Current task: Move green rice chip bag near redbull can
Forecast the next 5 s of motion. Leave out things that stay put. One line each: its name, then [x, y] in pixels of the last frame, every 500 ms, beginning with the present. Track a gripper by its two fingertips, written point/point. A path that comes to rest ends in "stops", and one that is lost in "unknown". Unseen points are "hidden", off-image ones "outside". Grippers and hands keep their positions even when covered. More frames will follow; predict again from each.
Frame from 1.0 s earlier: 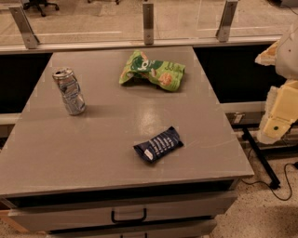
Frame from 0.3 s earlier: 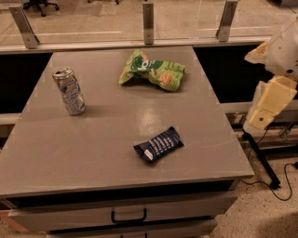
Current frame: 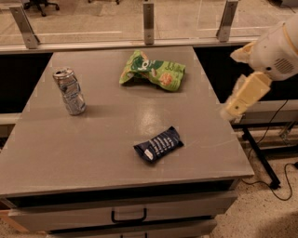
green rice chip bag: [152, 72] [152, 72] [152, 72] [152, 72] [152, 72] [152, 72] [149, 72] [147, 73] [145, 74] [141, 78] [136, 82]
robot gripper: [225, 115]/[232, 55] [188, 100]/[211, 50] [174, 91]/[205, 45] [167, 88]/[198, 46] [152, 92]/[182, 52] [149, 88]/[176, 55] [152, 84]/[169, 63] [155, 81]/[164, 67] [156, 79]/[161, 70] [151, 80]/[156, 71] [147, 80]/[151, 71]

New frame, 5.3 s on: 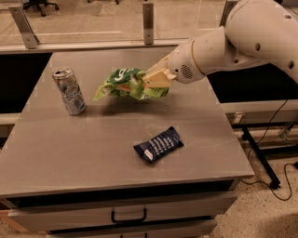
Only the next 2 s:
green rice chip bag: [133, 85] [126, 91] [119, 96] [117, 101] [119, 103]
robot gripper: [144, 80]/[147, 72] [137, 86]/[140, 78] [129, 91]/[133, 83] [127, 99]/[137, 84] [126, 109]/[153, 74]

